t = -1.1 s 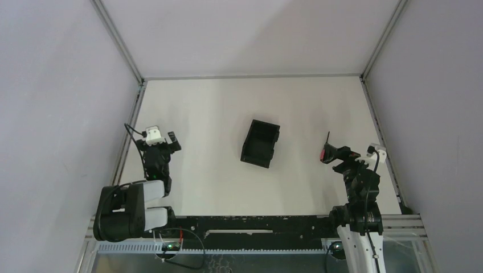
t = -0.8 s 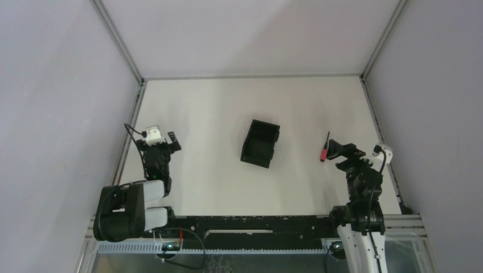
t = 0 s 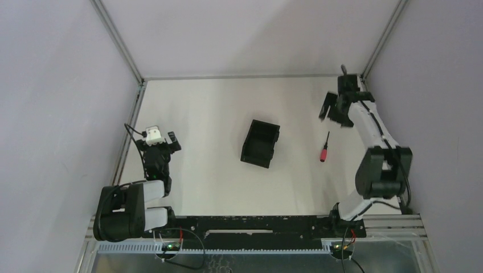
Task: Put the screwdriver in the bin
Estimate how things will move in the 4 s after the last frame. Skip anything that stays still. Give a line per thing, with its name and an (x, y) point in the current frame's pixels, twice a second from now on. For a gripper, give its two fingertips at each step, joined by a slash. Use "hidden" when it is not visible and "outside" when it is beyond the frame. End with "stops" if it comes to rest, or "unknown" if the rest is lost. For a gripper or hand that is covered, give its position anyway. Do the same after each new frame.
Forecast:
red-handled screwdriver: (325, 149) (325, 146) (325, 131) (304, 131) (255, 133) (259, 146) (261, 151) stops
right gripper: (321, 119)/(342, 126) (322, 146)/(329, 148) (323, 130)/(328, 131) (301, 130)/(307, 131) (253, 132)/(258, 131) (255, 143)/(262, 142) (255, 141)/(269, 139) (266, 130)/(282, 131) (293, 152)/(308, 156)

